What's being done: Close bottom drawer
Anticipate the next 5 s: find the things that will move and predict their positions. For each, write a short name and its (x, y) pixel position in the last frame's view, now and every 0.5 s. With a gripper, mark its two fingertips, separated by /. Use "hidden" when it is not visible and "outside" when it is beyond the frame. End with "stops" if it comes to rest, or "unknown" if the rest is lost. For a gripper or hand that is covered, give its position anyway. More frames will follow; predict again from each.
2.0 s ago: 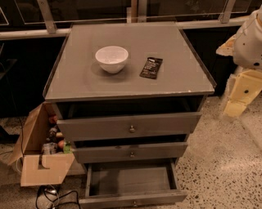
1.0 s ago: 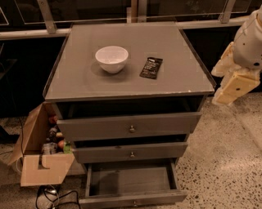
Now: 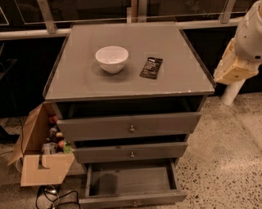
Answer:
robot gripper: (214, 75)/(215, 80) (214, 92)/(215, 97) (212, 110)/(212, 115) (207, 129)/(207, 134) (202, 153)/(203, 158) (198, 167)/(198, 172) (195, 176)/(196, 180) (189, 198)/(189, 201) outside outside outside

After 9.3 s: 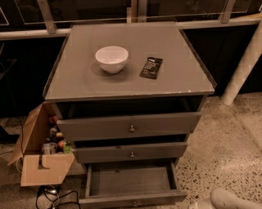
gray wooden drawer: (133, 185) (133, 185) (133, 185) (133, 185) (133, 185) (133, 184) (132, 183) (132, 182) (132, 180) (132, 177) (131, 174)
robot gripper: outside outside outside (174, 205)/(174, 207) (172, 201)/(172, 205) (170, 198)/(170, 201) (168, 196)/(168, 199) (166, 194)/(166, 197) (164, 191)/(165, 194) (163, 187)/(163, 190) (161, 183)/(161, 187)

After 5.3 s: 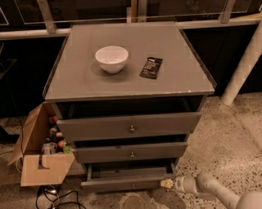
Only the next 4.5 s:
gray wooden drawer: (131, 173) (131, 172) (131, 172) (131, 171) (131, 170) (131, 169) (130, 166) (130, 164) stops
robot gripper: (160, 182)/(160, 185) (160, 180)/(160, 183) (160, 179)/(160, 182) (160, 178)/(160, 181) (160, 178)/(160, 181) (160, 176)/(160, 179) (158, 172)/(158, 175) (156, 169)/(156, 172) (167, 173)/(166, 177) (178, 178)/(177, 181)

